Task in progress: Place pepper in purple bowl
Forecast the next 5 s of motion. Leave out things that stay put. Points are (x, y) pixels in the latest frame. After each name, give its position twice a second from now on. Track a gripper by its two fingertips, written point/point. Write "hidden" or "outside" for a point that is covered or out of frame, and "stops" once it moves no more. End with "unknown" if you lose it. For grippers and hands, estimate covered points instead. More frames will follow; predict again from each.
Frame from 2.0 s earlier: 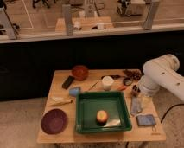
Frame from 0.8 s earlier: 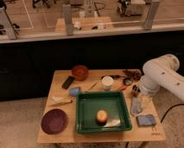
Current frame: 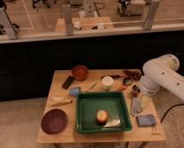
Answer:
robot's right gripper: (142, 107)/(137, 87) (142, 107)/(137, 87) (142, 107)/(137, 86) (136, 102)/(128, 83) (135, 98)/(124, 81) (135, 97)/(125, 80) (131, 95)/(122, 79) (131, 94)/(121, 78) (129, 93)/(120, 77) (128, 94)/(119, 78) (126, 94)/(118, 79)

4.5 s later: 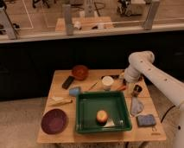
red chili pepper: (122, 88) (122, 88) (122, 88) (121, 88) (121, 88) (121, 88) (121, 88) (120, 88) (119, 88) (118, 88) (120, 88)
robot's right gripper: (128, 94)/(119, 78) (126, 94)/(118, 79) (126, 94)/(117, 80) (125, 95)/(117, 81) (125, 96)/(117, 81) (125, 96)/(117, 82) (124, 96)/(117, 82) (124, 97)/(116, 83) (123, 98)/(115, 84) (124, 100)/(115, 86) (124, 100)/(117, 88)

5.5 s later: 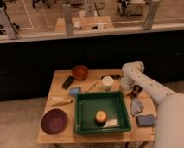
red chili pepper: (124, 90) (123, 91) (123, 87) (123, 81) (116, 76) (100, 77) (88, 81) (84, 84) (74, 90) (60, 103) (53, 115)
robot's right gripper: (122, 96)/(120, 93) (124, 93)/(123, 92) (125, 87)/(125, 86) (127, 81)/(127, 80) (119, 76)/(118, 75) (102, 74)/(102, 73) (90, 79)/(89, 78) (90, 79)/(89, 78) (79, 85)/(78, 84) (58, 98)/(57, 97) (54, 108)/(52, 108)

